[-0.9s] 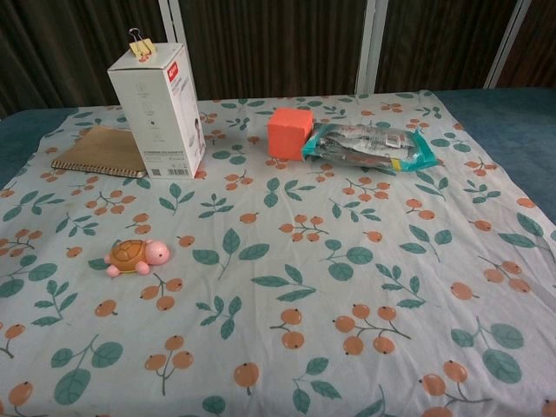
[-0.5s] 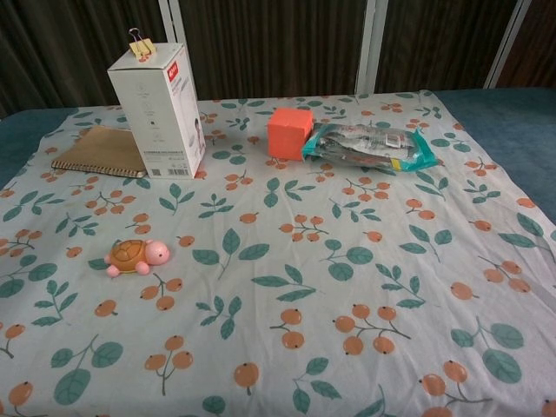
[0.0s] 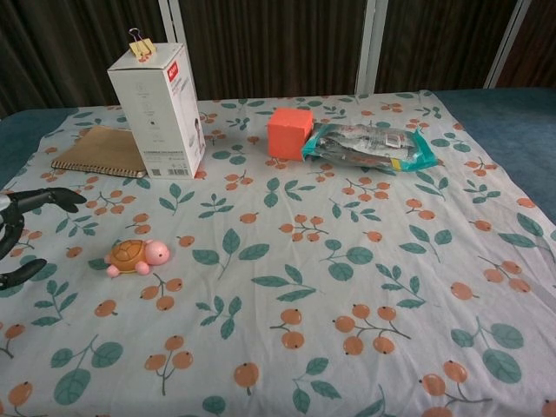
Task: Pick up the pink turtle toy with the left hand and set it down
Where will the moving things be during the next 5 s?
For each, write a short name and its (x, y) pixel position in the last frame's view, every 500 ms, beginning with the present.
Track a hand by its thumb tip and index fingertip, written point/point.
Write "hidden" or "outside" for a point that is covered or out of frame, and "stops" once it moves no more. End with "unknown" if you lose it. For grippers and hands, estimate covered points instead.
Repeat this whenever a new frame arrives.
pink turtle toy: (136, 257) (136, 257) (136, 257) (140, 249) (143, 249) (156, 246) (165, 242) (162, 242) (156, 233) (149, 228) (145, 235)
left hand: (46, 262)/(86, 201) (98, 274)/(133, 227) (111, 268)/(134, 239) (121, 257)/(135, 236) (123, 256)/(136, 236) (128, 261)/(153, 226) (149, 258)/(178, 218) (160, 255)/(173, 235) (161, 241)/(169, 228) (155, 232)/(162, 220) (147, 246)/(175, 208)

